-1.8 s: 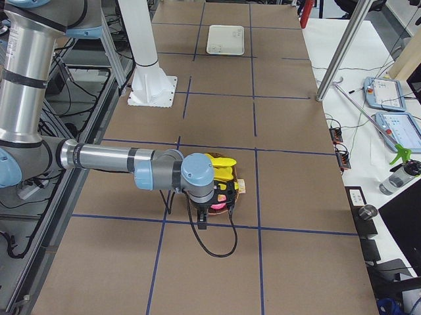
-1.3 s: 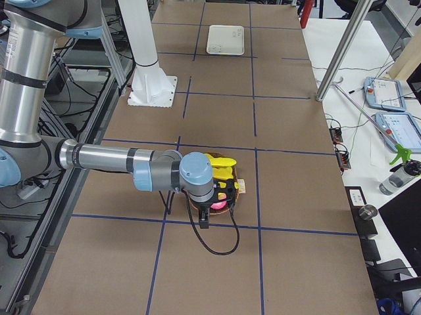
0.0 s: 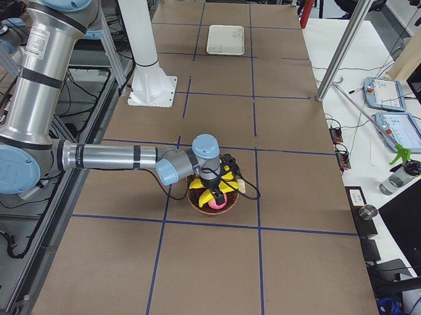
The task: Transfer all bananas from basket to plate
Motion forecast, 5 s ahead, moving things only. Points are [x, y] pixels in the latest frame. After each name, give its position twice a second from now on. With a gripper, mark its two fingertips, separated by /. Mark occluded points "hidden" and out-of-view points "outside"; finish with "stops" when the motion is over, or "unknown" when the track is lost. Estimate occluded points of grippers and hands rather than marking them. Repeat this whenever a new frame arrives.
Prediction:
yellow banana: [217, 192] [217, 192] [217, 191] [218, 191] [221, 190] [226, 184] [238, 165] [240, 144] [243, 124] [238, 102] [234, 80]
robot's left gripper: outside/[222, 0] outside/[222, 0] outside/[222, 0] outside/[222, 1] outside/[222, 1] outside/[223, 1] outside/[231, 1] outside/[234, 3] [239, 11]/[235, 12] [240, 23]/[238, 23] [241, 37]/[241, 37]
robot's right gripper: [207, 186]/[217, 202] [204, 190]/[215, 204] [202, 194]/[213, 207] [204, 197]/[211, 205] [205, 197]/[210, 203] [212, 193]/[216, 200] [218, 170]/[221, 177] [226, 139]/[228, 146] [227, 111]/[228, 118] [224, 92]/[224, 98] [219, 77]/[219, 83]

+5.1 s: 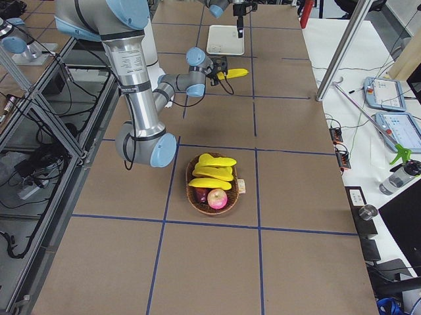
yellow banana: [232, 73] [232, 67] [232, 62] [230, 61] [230, 60] [230, 60] [230, 59] [230, 58] [231, 57] [231, 46] [232, 35]
robot's left gripper: [240, 42]/[241, 41] [235, 55]/[236, 53] [230, 61]/[231, 59] [230, 65]/[231, 63] [230, 66]/[231, 64] [230, 66]/[231, 65] [230, 66]/[231, 65] [231, 66]/[232, 65] [233, 59]/[234, 60] [232, 44]/[233, 47] [233, 30]/[234, 32]
robot's right gripper: [219, 74]/[219, 80] [220, 66]/[220, 72] [218, 62]/[219, 68] [217, 61]/[217, 67] [216, 60]/[217, 66] [216, 61]/[217, 67] [216, 57]/[216, 71] [214, 55]/[215, 71] [214, 71]/[214, 86] [223, 91]/[222, 105] [223, 107]/[225, 121]

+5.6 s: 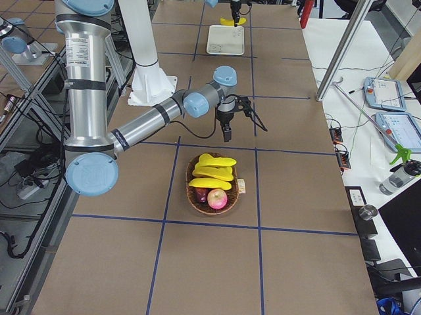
yellow banana: [216, 162] [216, 162] [216, 162] [216, 162] [216, 162] [216, 162] [216, 162] [216, 162] [216, 160] [218, 149] [223, 134]
robot's right gripper: [222, 125]/[226, 141] [222, 127]/[226, 142] [222, 127]/[226, 143] [220, 128]/[224, 144] [213, 139]/[215, 155] [209, 147]/[210, 161] [207, 153]/[208, 165] [207, 158]/[208, 168] [208, 160]/[208, 167] [209, 153]/[210, 159] [214, 134]/[215, 141]

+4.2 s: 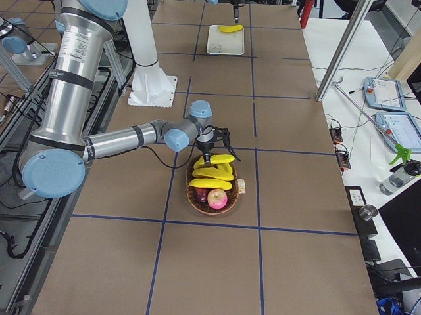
yellow banana: [215, 159] [220, 144] [225, 128] [226, 110] [225, 90] [223, 69] [224, 64] [226, 60] [226, 60] stops
robot's left gripper: [236, 21]/[237, 25] [237, 21]/[238, 25] [243, 23]/[242, 25] [246, 30]/[246, 30] [246, 39]/[248, 36] [242, 48]/[245, 45] [236, 56]/[239, 53] [231, 63]/[233, 61] stops
robot's right gripper: [208, 160]/[209, 166] [210, 147]/[210, 153] [217, 127]/[218, 134] [221, 108]/[222, 114] [219, 84]/[220, 90] [216, 67]/[217, 74] [218, 61]/[218, 67] [219, 57]/[219, 63] [219, 58]/[219, 64] [219, 58]/[219, 64] [219, 52]/[218, 68]

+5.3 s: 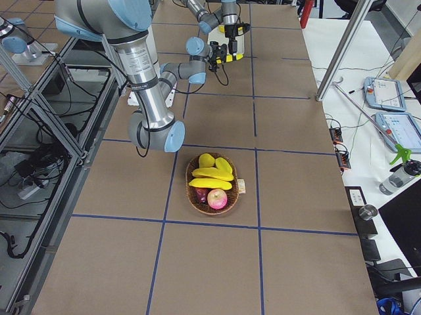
yellow banana: [230, 58] [230, 46] [231, 34] [231, 25] [231, 28] [230, 31] [230, 34] stops
robot's left gripper: [235, 61]/[236, 61] [240, 49]/[241, 49] [234, 35]/[236, 37] [234, 25]/[237, 27] [238, 29]/[241, 30] [237, 32]/[240, 33] [237, 31]/[241, 33] [238, 26]/[246, 28] [237, 31]/[243, 33] [235, 33]/[240, 35] [234, 33]/[239, 35]
robot's right gripper: [219, 52]/[218, 68] [220, 56]/[218, 72] [223, 65]/[219, 79] [223, 82]/[221, 96] [222, 88]/[220, 102] [222, 88]/[221, 102] [222, 89]/[221, 103] [219, 96]/[218, 110] [210, 112]/[211, 127] [207, 134]/[207, 150] [208, 154]/[206, 170]

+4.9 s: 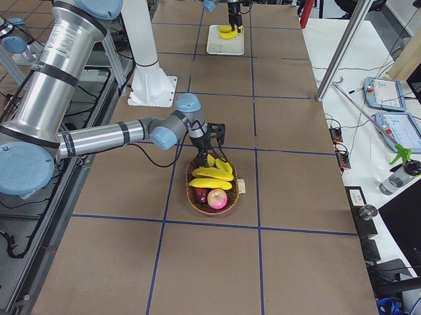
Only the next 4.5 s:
yellow banana: [213, 173] [213, 173] [213, 173] [214, 173] [214, 172] [215, 170] [219, 160] [227, 138] [235, 116] [237, 100]
robot's left gripper: [234, 34]/[239, 35] [234, 34]/[239, 35] [233, 35]/[238, 36] [232, 35]/[237, 37] [232, 35]/[237, 37] [232, 35]/[237, 37] [232, 36]/[237, 37] [232, 38]/[237, 39] [233, 45]/[237, 46] [234, 49]/[238, 48]
robot's right gripper: [209, 150]/[207, 166] [204, 162]/[201, 177] [203, 164]/[201, 176] [201, 168]/[200, 177] [200, 170]/[199, 179] [201, 171]/[200, 177] [202, 164]/[200, 170] [208, 143]/[208, 149] [219, 118]/[219, 125] [221, 93]/[221, 100]

